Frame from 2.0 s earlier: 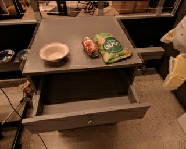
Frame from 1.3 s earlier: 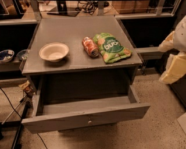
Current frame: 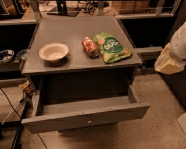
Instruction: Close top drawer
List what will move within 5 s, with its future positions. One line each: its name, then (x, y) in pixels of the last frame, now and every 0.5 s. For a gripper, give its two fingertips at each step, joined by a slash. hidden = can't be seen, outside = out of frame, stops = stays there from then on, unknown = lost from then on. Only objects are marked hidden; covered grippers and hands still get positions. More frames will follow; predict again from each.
robot gripper with yellow fingers: (155, 66)/(156, 70) (151, 77)/(152, 82) (147, 90)/(149, 94) (146, 93)/(148, 97) (142, 101)/(144, 105) (138, 107)/(139, 110) (135, 112)/(136, 116) (130, 114)/(131, 117) (128, 115)/(130, 118) (128, 115)/(129, 119) (127, 116)/(128, 120)

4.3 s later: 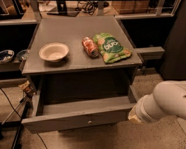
gray wooden top drawer: (86, 102) (86, 102) (86, 101) (86, 101) (86, 101) (85, 97) (85, 95) (85, 95) (85, 93) (84, 91) (84, 91)
robot gripper with yellow fingers: (128, 115)/(130, 119) (128, 116)/(128, 119) (127, 117)/(127, 120) (126, 117)/(126, 120) (125, 111)/(124, 114) (123, 106)/(122, 110) (122, 104)/(121, 107) (121, 102)/(119, 105) (121, 97)/(116, 112) (122, 94)/(115, 118) (122, 95)/(115, 116)

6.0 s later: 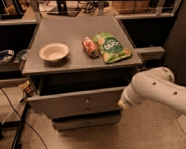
gray wooden top drawer: (84, 91) (84, 91) (84, 91) (84, 90) (84, 90) (84, 88) (83, 86) stops
robot gripper with yellow fingers: (120, 101)/(119, 104) (117, 97)/(115, 101) (113, 94)/(112, 98) (113, 93)/(111, 97) (113, 92)/(110, 98) (113, 88)/(107, 105) (113, 86)/(106, 108) (113, 88)/(107, 104) (111, 88)/(106, 100) (107, 87)/(104, 95) (104, 86)/(103, 89)

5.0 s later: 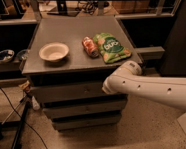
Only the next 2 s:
robot gripper with yellow fingers: (104, 86)/(103, 89) (103, 85)/(102, 89) (103, 85)/(102, 88) (107, 88)/(106, 91) (118, 95)/(117, 99)

